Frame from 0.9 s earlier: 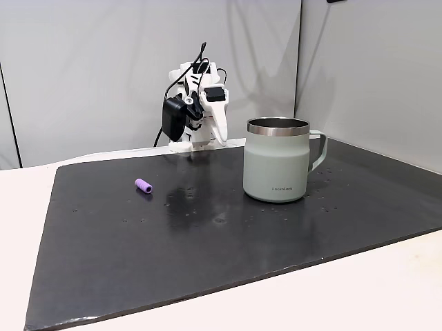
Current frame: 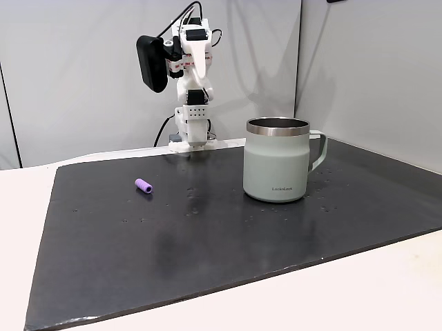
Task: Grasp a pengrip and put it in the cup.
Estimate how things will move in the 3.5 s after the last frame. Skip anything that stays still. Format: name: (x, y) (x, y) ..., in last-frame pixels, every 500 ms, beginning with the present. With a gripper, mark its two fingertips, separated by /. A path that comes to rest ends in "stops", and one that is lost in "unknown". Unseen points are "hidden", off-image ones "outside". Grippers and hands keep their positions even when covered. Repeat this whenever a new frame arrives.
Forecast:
purple pen grip: (144, 185) (144, 185) (144, 185) (144, 185) (152, 184) (179, 159) (219, 119) (258, 80)
white robot gripper: (202, 78)/(202, 85) (166, 85)/(172, 92) (134, 125)/(155, 130) (135, 163)/(160, 159) (142, 179)/(159, 174) (169, 162)/(179, 156) (209, 122)/(213, 118) (250, 82)/(247, 80)

